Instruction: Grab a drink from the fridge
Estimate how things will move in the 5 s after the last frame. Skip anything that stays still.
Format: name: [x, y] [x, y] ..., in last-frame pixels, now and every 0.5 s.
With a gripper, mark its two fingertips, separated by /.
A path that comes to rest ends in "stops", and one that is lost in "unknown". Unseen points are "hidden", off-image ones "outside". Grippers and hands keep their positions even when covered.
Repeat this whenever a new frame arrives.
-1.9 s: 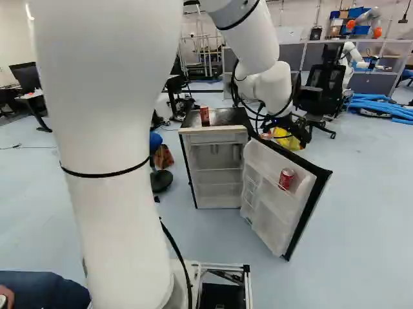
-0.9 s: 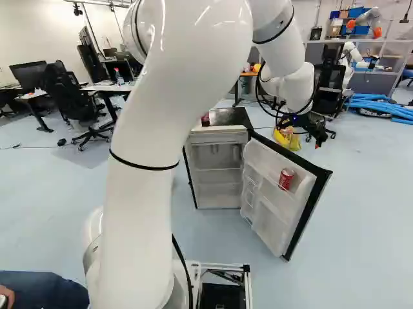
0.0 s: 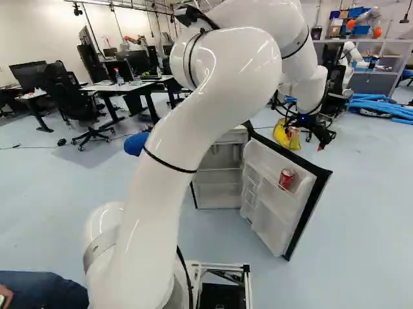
black mini fridge door: [281, 193] [281, 193] [281, 193] [281, 193] [281, 193] [278, 194] [271, 196] [260, 198] [249, 197] [237, 196] [228, 194]
red soda can: [286, 179] [286, 179] [286, 179] [286, 179] [286, 179] [281, 181] [271, 183] [256, 184] [242, 182] [229, 178] [221, 176]
black gripper with red fingertips: [288, 138]/[318, 151] [288, 144]/[316, 157] [287, 147]/[315, 161] [286, 149]/[314, 163] [283, 149]/[312, 164] [280, 151]/[308, 167] [275, 153]/[302, 169] [268, 155]/[295, 170] [260, 157]/[286, 172] [251, 158]/[278, 173] [242, 160]/[269, 174]

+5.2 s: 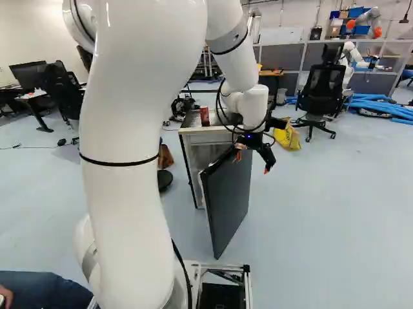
black mini fridge door: [226, 193] [223, 191] [220, 187] [218, 184] [217, 181] [216, 179] [216, 177] [216, 174] [216, 173] stops
black gripper with red fingertips: [239, 161]/[265, 174] [228, 163]/[255, 173] [218, 163]/[245, 173] [208, 164]/[235, 171] [200, 162]/[226, 168] [195, 158]/[221, 164] [190, 155]/[216, 159] [187, 153]/[213, 156] [186, 152]/[211, 154] [185, 150]/[210, 151] [187, 148]/[211, 149]

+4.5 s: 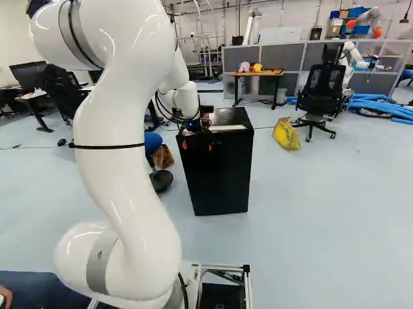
black gripper with red fingertips: [185, 150]/[210, 151] [187, 148]/[211, 149] [188, 146]/[212, 147] [189, 145]/[212, 146] [189, 144]/[212, 144] [189, 143]/[212, 143] [187, 144]/[212, 143] [184, 143]/[211, 142] [183, 135]/[211, 133] [186, 123]/[210, 121] [188, 115]/[211, 113]

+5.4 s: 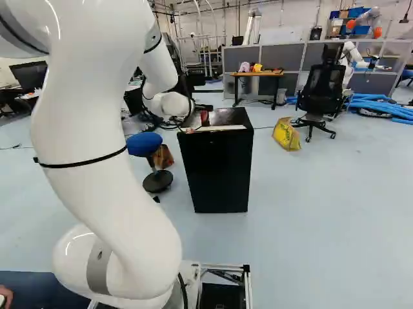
black gripper with red fingertips: [190, 110]/[212, 109] [192, 108]/[213, 107] [192, 108]/[214, 107] [193, 111]/[214, 110] [195, 113]/[215, 112] [195, 114]/[215, 114] [196, 116]/[216, 115] stops

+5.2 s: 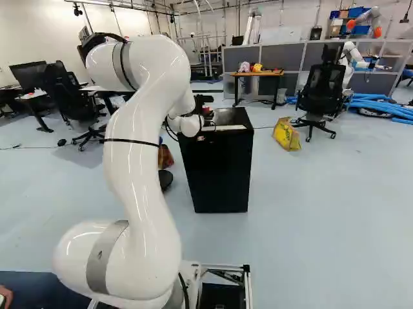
red soda can: [205, 115] [205, 113] [205, 108] [205, 106] [204, 106] [202, 107] [199, 111] [195, 119] [191, 130] [188, 140] [186, 146]
black gripper with red fingertips: [200, 115]/[211, 114] [200, 113]/[211, 112] [200, 108]/[211, 107] [199, 106]/[210, 105] [199, 106]/[210, 105] [197, 108]/[208, 107] [194, 112]/[206, 111] [189, 120]/[202, 118] [184, 130]/[198, 129] [181, 140]/[195, 139] [179, 146]/[194, 145]

